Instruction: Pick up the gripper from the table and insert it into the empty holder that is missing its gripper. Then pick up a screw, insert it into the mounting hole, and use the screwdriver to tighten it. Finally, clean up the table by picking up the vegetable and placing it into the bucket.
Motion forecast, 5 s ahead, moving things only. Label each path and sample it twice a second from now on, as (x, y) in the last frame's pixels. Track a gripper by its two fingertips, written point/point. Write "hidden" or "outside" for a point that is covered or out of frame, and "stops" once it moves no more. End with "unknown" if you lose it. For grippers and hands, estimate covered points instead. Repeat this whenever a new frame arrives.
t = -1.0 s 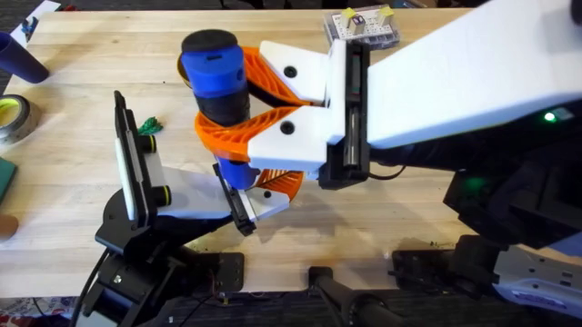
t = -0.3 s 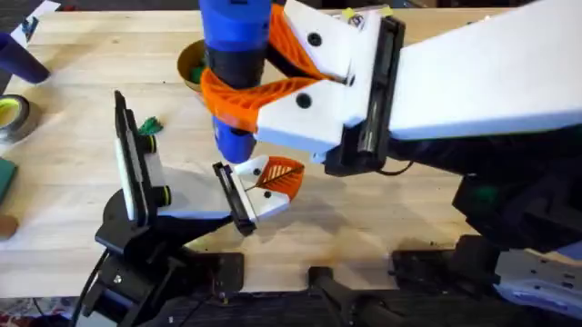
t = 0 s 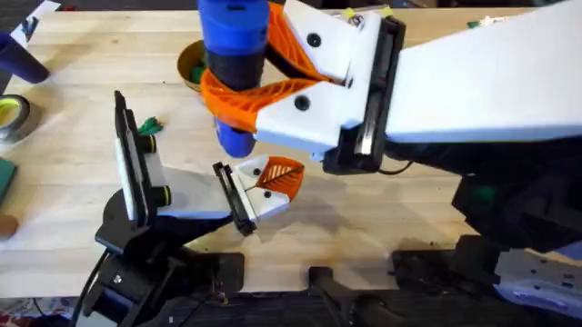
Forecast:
blue and black electric screwdriver: (235, 64) (249, 81) (244, 88) (245, 90) stops
robot's right gripper: (210, 52)/(211, 49) (226, 69)/(226, 67) (221, 76)/(222, 74) (224, 79)/(224, 77) (224, 79)/(225, 77) (224, 79)/(225, 77) (227, 76)/(228, 74) (229, 82)/(229, 80) stops

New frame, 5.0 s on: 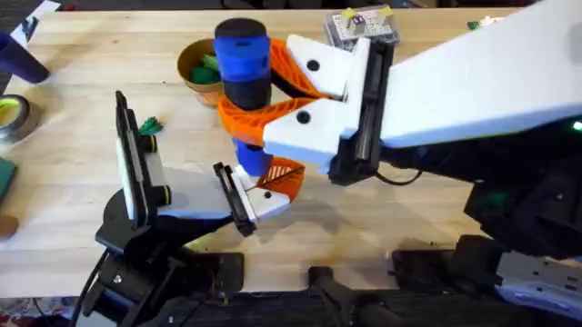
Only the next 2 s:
blue and black electric screwdriver: (247, 94) (271, 72) (310, 85) (349, 98) (367, 117)
robot's right gripper: (225, 83)/(226, 81) (244, 55)/(245, 53) (263, 32)/(263, 30) (338, 62)/(338, 61) (360, 96)/(361, 96)

